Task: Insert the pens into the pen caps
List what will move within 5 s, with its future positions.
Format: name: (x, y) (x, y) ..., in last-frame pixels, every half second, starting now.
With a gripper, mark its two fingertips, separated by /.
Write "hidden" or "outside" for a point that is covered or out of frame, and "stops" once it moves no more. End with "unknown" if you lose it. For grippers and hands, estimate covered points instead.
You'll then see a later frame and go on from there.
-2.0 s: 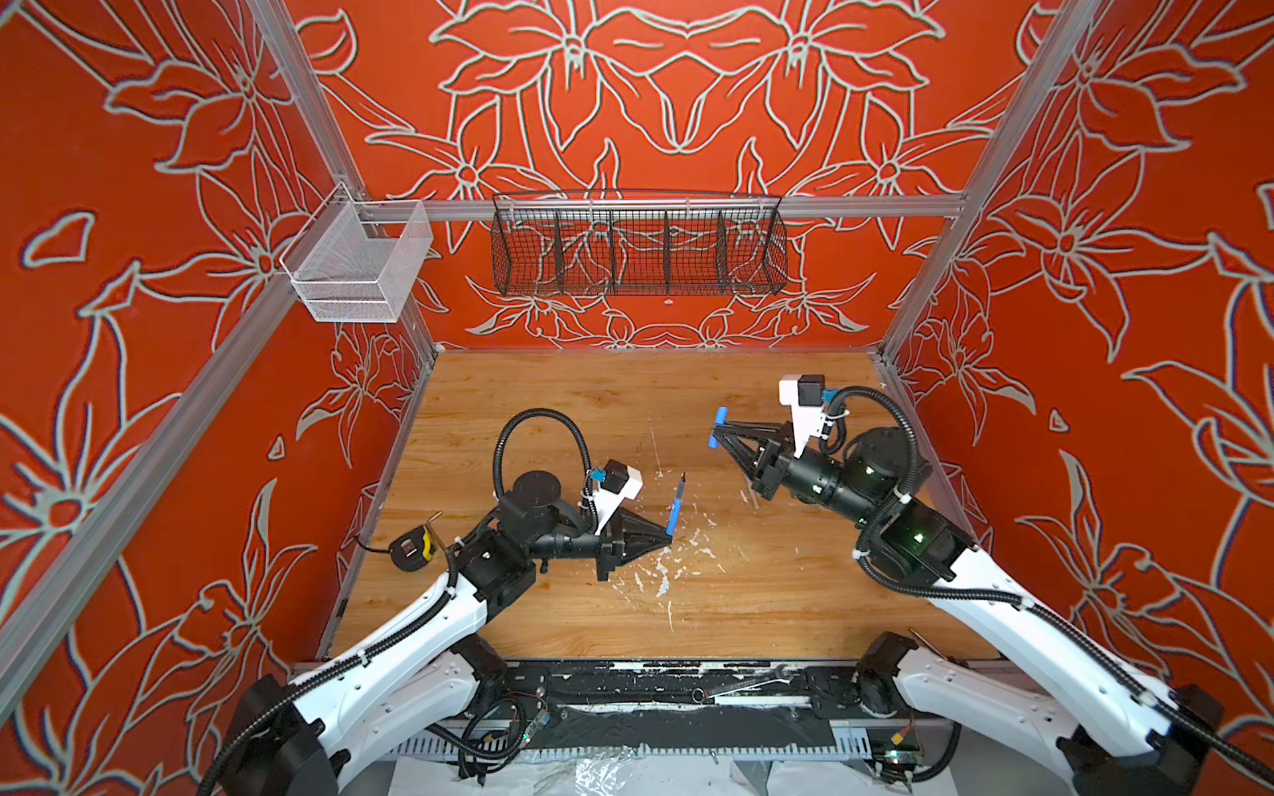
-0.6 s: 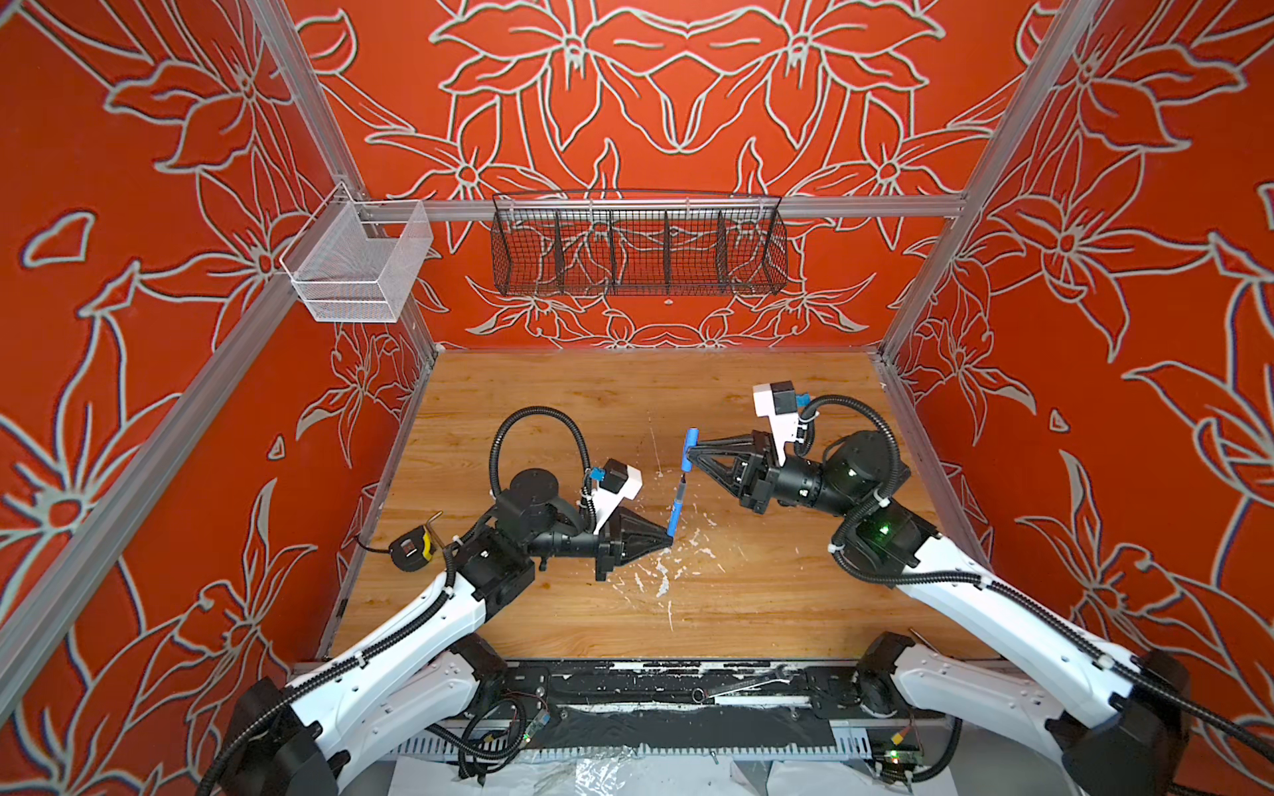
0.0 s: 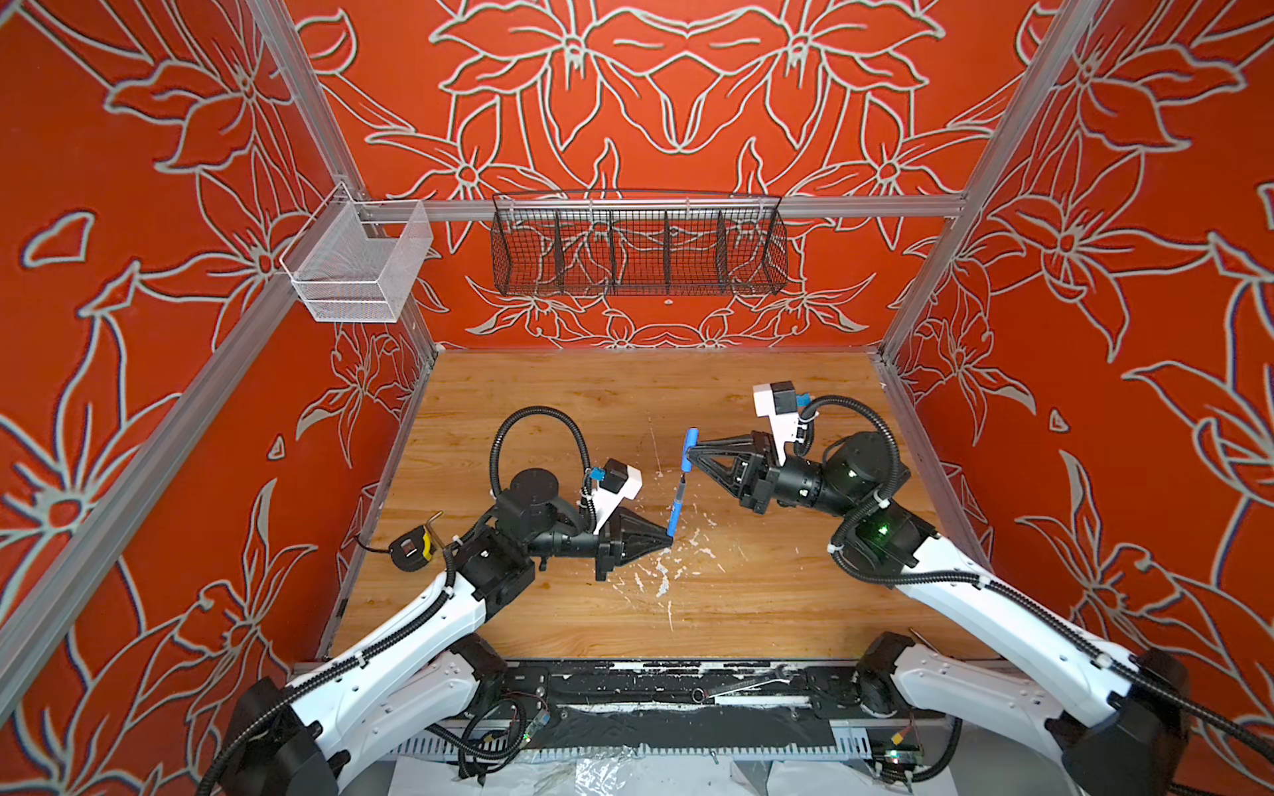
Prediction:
blue pen: (677, 505) (675, 504) (676, 502) (677, 497) (677, 486) (677, 480) (677, 480) (677, 480) (678, 477) (693, 478) (687, 472)
robot's left gripper: (669, 540)/(669, 541) (669, 541)/(669, 542) (668, 535)/(669, 536) (669, 531)/(669, 532) (669, 522)/(669, 522) (669, 508)/(669, 509) (668, 512)/(668, 512) (668, 512)/(669, 513) (669, 511)/(670, 512) (657, 484)/(673, 508) (662, 488)/(676, 507)
robot's right gripper: (689, 452)/(689, 448) (684, 455)/(685, 452) (688, 460)/(689, 457) (685, 462)/(686, 459) (682, 465)/(683, 462) (694, 489)/(703, 473) (674, 480)/(683, 463) (668, 474)/(671, 465) (666, 470)/(668, 466) (684, 455)/(687, 454) (679, 453)/(683, 452)

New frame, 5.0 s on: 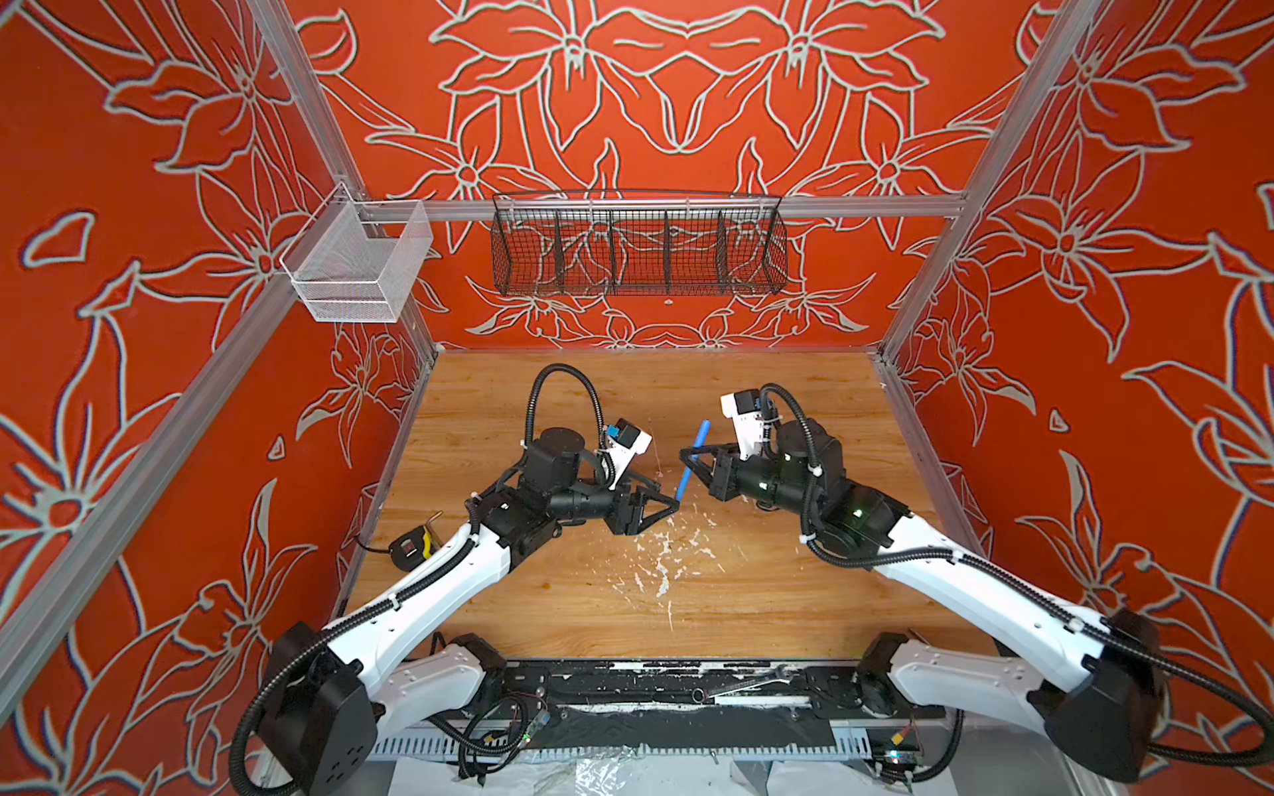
robot's left gripper: (662, 488)/(676, 507) (668, 497)/(676, 507) (671, 500)/(674, 503) (671, 499)/(672, 501) (672, 504)/(673, 505) (673, 510)/(674, 511) (675, 510)/(676, 511) (678, 509)/(679, 510) (681, 492)/(682, 493) (687, 487)/(689, 488) (694, 477)/(695, 478)
robot's right gripper: (679, 453)/(683, 452) (670, 451)/(673, 450) (665, 454)/(668, 453) (670, 456)/(679, 455) (712, 437)/(729, 437) (691, 438)/(705, 435) (675, 426)/(689, 423) (675, 424)/(679, 423) (687, 416)/(691, 417) (691, 416)/(695, 417) (705, 420)/(710, 422)

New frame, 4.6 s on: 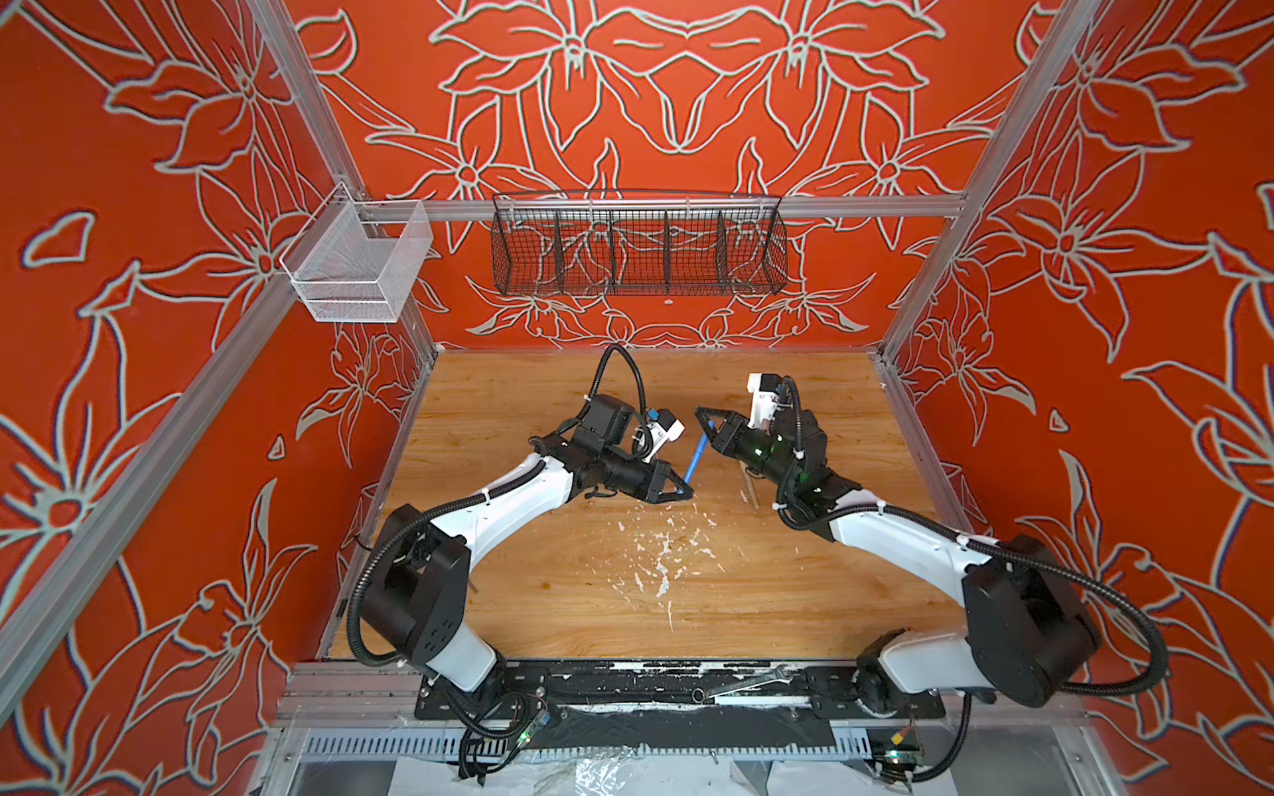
blue pen: (695, 460) (691, 460) (687, 462) (689, 490) (692, 490) (694, 488) (703, 481) stops
robot's left gripper: (687, 486)/(688, 487) (696, 481)/(697, 481) (684, 479)/(685, 480) (691, 499)/(691, 500) (693, 497)/(694, 498) (695, 495)/(696, 496) (693, 493)/(698, 499) (699, 507)/(700, 508) stops
robot's right gripper: (692, 417)/(696, 418) (709, 423)/(714, 425) (701, 456)/(717, 456) (698, 456)/(713, 455) (684, 455)/(695, 453) (682, 457)/(685, 457) (691, 459)/(695, 459) (695, 452)/(699, 452) (707, 450)/(722, 449) (716, 442)/(736, 439) (702, 436)/(720, 431)

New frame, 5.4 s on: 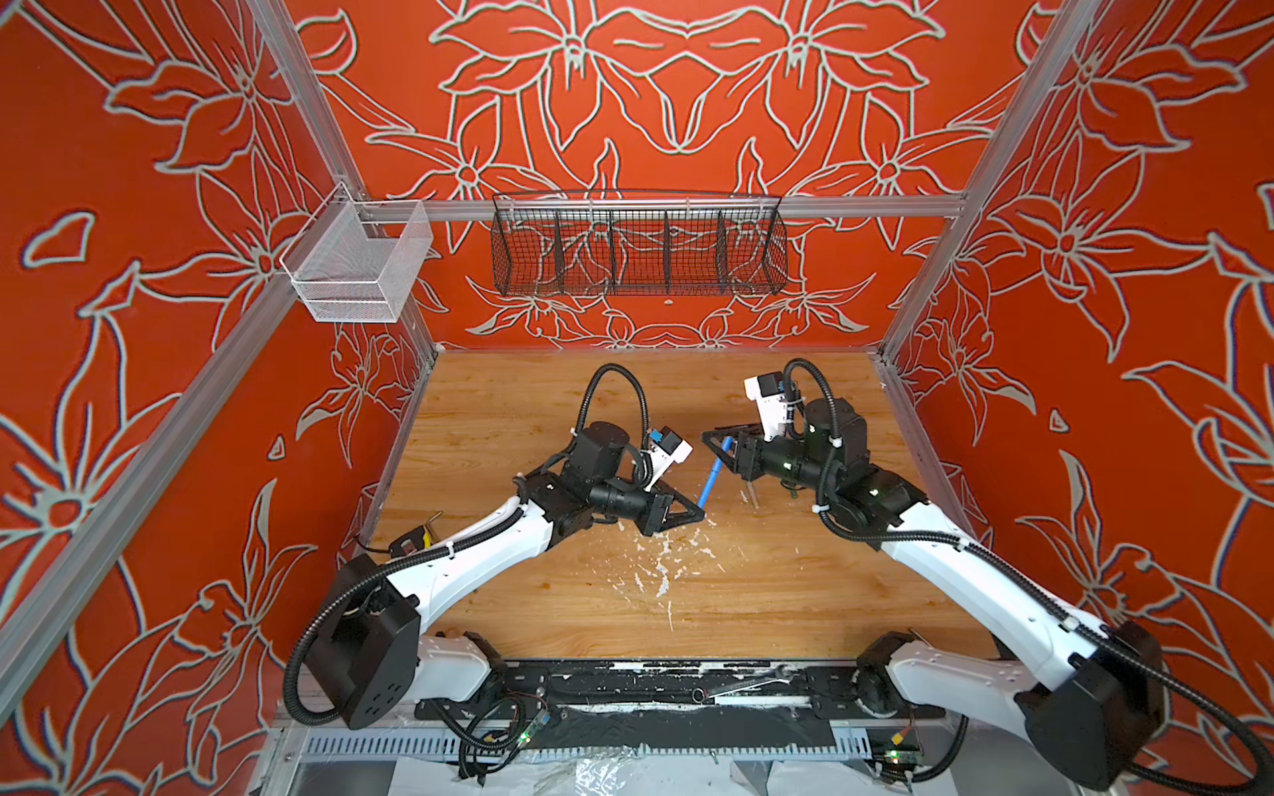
blue pen: (711, 482) (711, 470) (715, 480) (725, 515) (721, 496) (723, 490) (723, 488) (723, 488) (724, 481) stops
blue pen cap: (723, 456) (723, 444) (733, 456) (736, 488) (735, 468) (735, 462) (733, 462) (731, 462) (732, 455) (740, 447) (739, 448)
robot's left gripper: (701, 513)/(702, 514) (701, 494)/(702, 495) (712, 469)/(712, 469) (701, 433)/(704, 435) (704, 515)/(716, 527) (717, 519)/(717, 519) (718, 519)/(718, 519) (718, 519)/(719, 520) (720, 513)/(720, 514) (724, 500)/(725, 501) (726, 492)/(727, 493)
robot's right gripper: (702, 435)/(712, 432) (704, 424)/(708, 423) (718, 433)/(722, 434) (724, 468)/(729, 469) (720, 445)/(725, 446) (717, 443)/(721, 444) (727, 441)/(743, 445) (719, 455)/(730, 457) (720, 451)/(724, 451) (730, 443)/(735, 444) (732, 438)/(736, 439)

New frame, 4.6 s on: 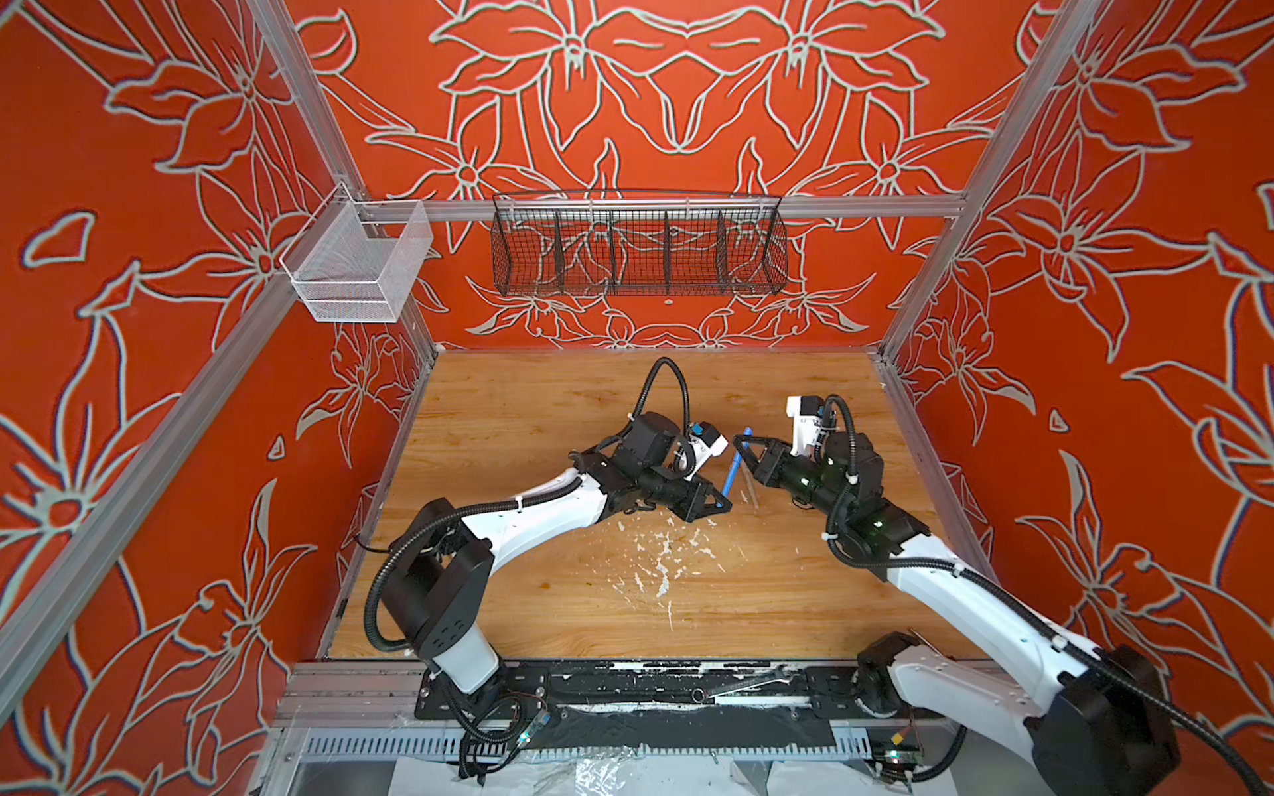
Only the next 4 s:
blue pen: (733, 474) (729, 478) (722, 484) (713, 504) (707, 515) stops
blue pen cap: (742, 446) (739, 448) (727, 455) (711, 479) (705, 492) stops
robot's left gripper: (726, 499)/(727, 500) (726, 492)/(727, 493) (670, 483)/(702, 499) (544, 495)/(593, 496) (497, 507)/(548, 501) (470, 502)/(520, 494) (483, 476)/(529, 471) (496, 470)/(541, 471) (497, 470)/(541, 471)
robot's right gripper: (731, 442)/(735, 443) (732, 437)/(737, 438) (722, 445)/(728, 446) (700, 479)/(706, 479) (693, 484)/(709, 485) (726, 442)/(751, 441) (824, 470)/(859, 473) (809, 470)/(859, 472) (809, 467)/(859, 469)

